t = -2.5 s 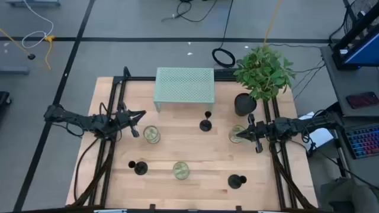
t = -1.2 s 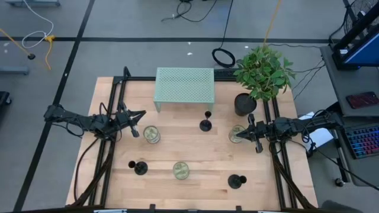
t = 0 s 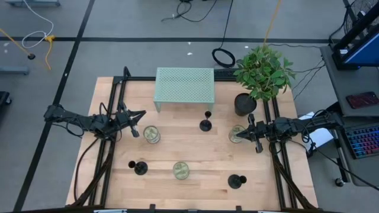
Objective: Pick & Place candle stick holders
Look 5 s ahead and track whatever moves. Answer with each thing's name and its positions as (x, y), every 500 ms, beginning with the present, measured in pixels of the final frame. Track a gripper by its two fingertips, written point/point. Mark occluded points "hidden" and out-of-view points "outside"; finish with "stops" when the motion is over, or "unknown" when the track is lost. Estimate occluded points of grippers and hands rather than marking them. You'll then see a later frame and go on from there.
robot's left gripper: (146, 111)/(146, 112) (146, 111)/(146, 112) (146, 111)/(146, 112) (146, 111)/(146, 112) (146, 111)/(146, 112) (146, 111)/(146, 112) (146, 112)/(146, 113) (146, 114)/(147, 118) (149, 115)/(149, 121) (155, 117)/(156, 123) (162, 121)/(162, 128)
robot's right gripper: (237, 136)/(237, 136) (237, 136)/(237, 136) (237, 136)/(237, 136) (237, 136)/(237, 136) (237, 136)/(237, 136) (239, 131)/(239, 131) (241, 116)/(241, 116) (236, 122)/(237, 116) (223, 123)/(224, 116) (210, 120)/(213, 115) (204, 121)/(206, 115)

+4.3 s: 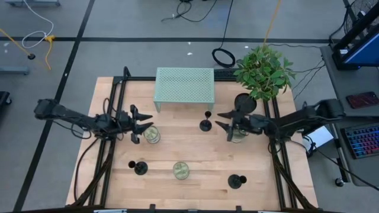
black candlestick holder: (206, 122) (206, 122) (205, 122) (201, 123) (195, 103) (201, 78) (203, 73) (202, 72) stops
robot's left gripper: (153, 117)/(154, 123) (160, 119)/(160, 126) (162, 122)/(163, 128) (162, 122)/(163, 129) (162, 122)/(163, 128) (163, 122)/(163, 129) (162, 120)/(163, 127) (162, 121)/(163, 127) (163, 122)/(163, 128) (163, 130)/(162, 137) (162, 133)/(161, 140)
robot's right gripper: (214, 121)/(217, 115) (205, 122)/(207, 116) (205, 119)/(206, 116) (203, 128)/(203, 128) (197, 96)/(197, 96) (202, 71)/(203, 71) (204, 68)/(204, 68) (204, 66)/(205, 66) (202, 68)/(206, 66) (197, 76)/(203, 71) (199, 89)/(205, 82)

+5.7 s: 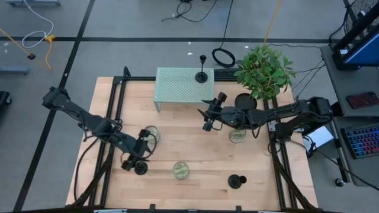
black candlestick holder: (139, 167) (139, 167) (139, 167) (139, 167) (139, 167) (139, 167) (139, 167) (152, 162) (186, 148) (215, 139) (228, 141)
robot's left gripper: (152, 154)/(148, 161) (135, 163)/(130, 170) (131, 162)/(126, 168) (130, 165)/(125, 172) (133, 161)/(129, 168) (133, 157)/(129, 163) (139, 163)/(136, 169) (143, 164)/(143, 165) (158, 141)/(158, 141) (163, 130)/(163, 132) (163, 128)/(164, 132)
robot's right gripper: (198, 108)/(202, 101) (198, 108)/(202, 101) (198, 108)/(202, 101) (197, 108)/(201, 100) (196, 107)/(201, 99) (193, 114)/(196, 106) (193, 115)/(195, 107) (193, 115)/(195, 107) (193, 114)/(195, 106) (200, 122)/(202, 114) (211, 129)/(215, 123)

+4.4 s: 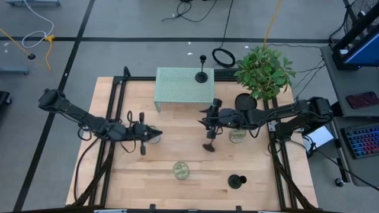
black candlestick holder: (211, 138) (225, 141) (234, 143) (236, 143) (237, 145) (239, 147) (234, 145) (208, 137) (198, 121) (198, 117) (198, 117)
pale green glass cup: (237, 134) (237, 134) (238, 135) (242, 136) (249, 139) (255, 142) (260, 129) (261, 123) stops
robot's left gripper: (163, 132)/(163, 133) (163, 128)/(164, 132) (163, 128)/(164, 132) (163, 128)/(164, 132) (163, 128)/(164, 132) (163, 128)/(163, 132) (163, 128)/(163, 132) (163, 128)/(163, 132) (171, 119)/(172, 123) (192, 113)/(193, 120) (199, 112)/(200, 118)
robot's right gripper: (198, 120)/(200, 112) (207, 129)/(211, 122) (222, 134)/(226, 128) (230, 136)/(234, 129) (230, 138)/(235, 133) (233, 142)/(237, 138) (230, 138)/(230, 138) (196, 138)/(196, 138) (191, 115)/(191, 115) stops

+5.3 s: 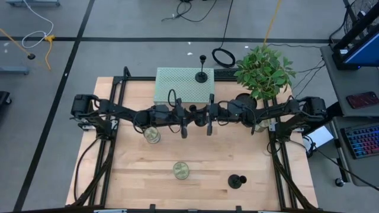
black candlestick holder: (198, 117) (198, 117) (189, 120) (179, 100) (170, 81) (165, 70) stops
robot's left gripper: (199, 115)/(199, 116) (199, 116)/(199, 116) (190, 118)/(190, 118) (174, 93)/(174, 93) (164, 72)/(165, 73) (166, 69)/(167, 70) (164, 69)/(166, 71) (161, 70)/(165, 74) (164, 80)/(168, 84) (169, 88)/(172, 92) (169, 88)/(172, 93)
robot's right gripper: (191, 113)/(191, 113) (191, 117)/(192, 114) (192, 120)/(192, 113) (194, 128)/(195, 122) (194, 132)/(194, 126) (194, 132)/(194, 126) (195, 132)/(194, 126) (206, 144)/(203, 135) (243, 173)/(234, 168) (248, 176)/(239, 171) (244, 182)/(235, 176)

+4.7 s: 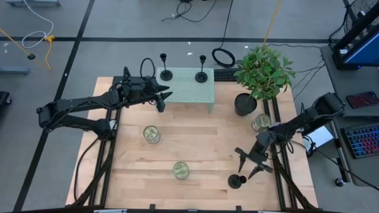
black candlestick holder: (237, 181) (237, 181) (237, 181) (208, 151) (195, 117) (184, 91) (181, 78) (184, 73) stops
robot's right gripper: (247, 179)/(239, 174) (240, 186)/(231, 180) (236, 186)/(234, 185) (209, 152)/(209, 152) (185, 110)/(185, 109) (181, 86)/(181, 86) (180, 73)/(181, 73) (182, 69)/(183, 69) (181, 71)/(182, 70) stops

